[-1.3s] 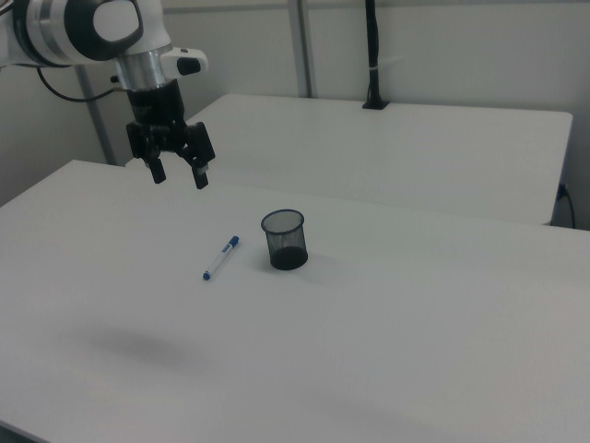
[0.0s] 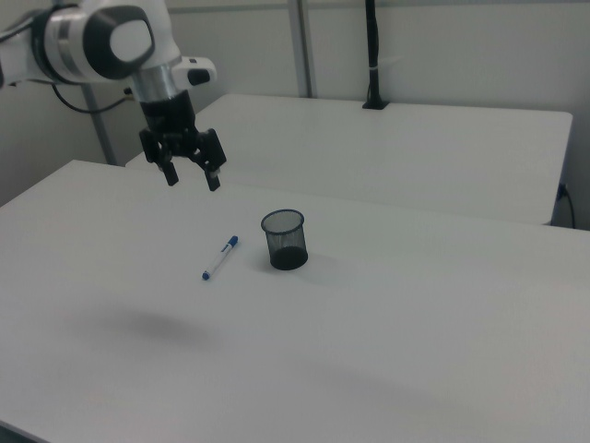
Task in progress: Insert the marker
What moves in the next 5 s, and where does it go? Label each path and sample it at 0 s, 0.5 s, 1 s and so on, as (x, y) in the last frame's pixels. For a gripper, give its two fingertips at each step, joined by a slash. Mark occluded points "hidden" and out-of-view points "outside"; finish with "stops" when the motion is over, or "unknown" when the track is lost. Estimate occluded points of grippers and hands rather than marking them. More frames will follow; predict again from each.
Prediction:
blue and white marker: (221, 258) (221, 258) (222, 258) (224, 258) (227, 246) (233, 213) (244, 186) (278, 183) (289, 189) (291, 205) (289, 225)
gripper: (215, 188)/(177, 184) (229, 204)/(193, 197) (240, 224)/(206, 217) (246, 247)/(220, 243) (239, 249)/(234, 248) (245, 216)/(240, 215) (258, 176)/(253, 174) (294, 172)/(289, 170) (307, 179)/(302, 176) (307, 188)/(298, 184) (312, 183)/(282, 172)

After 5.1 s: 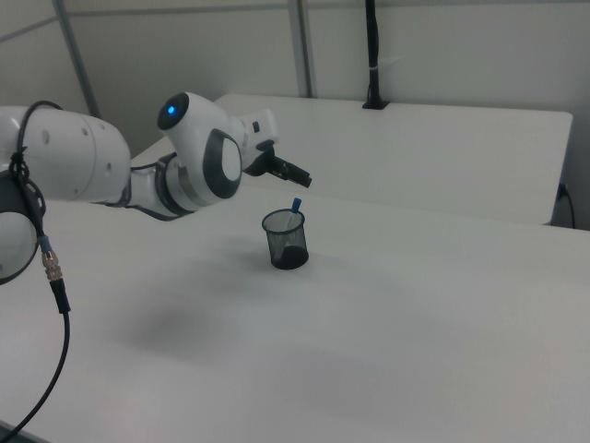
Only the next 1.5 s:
gripper: (308, 183)/(278, 172) (264, 181)/(237, 174) (222, 180)/(189, 174) (205, 184)/(166, 180)

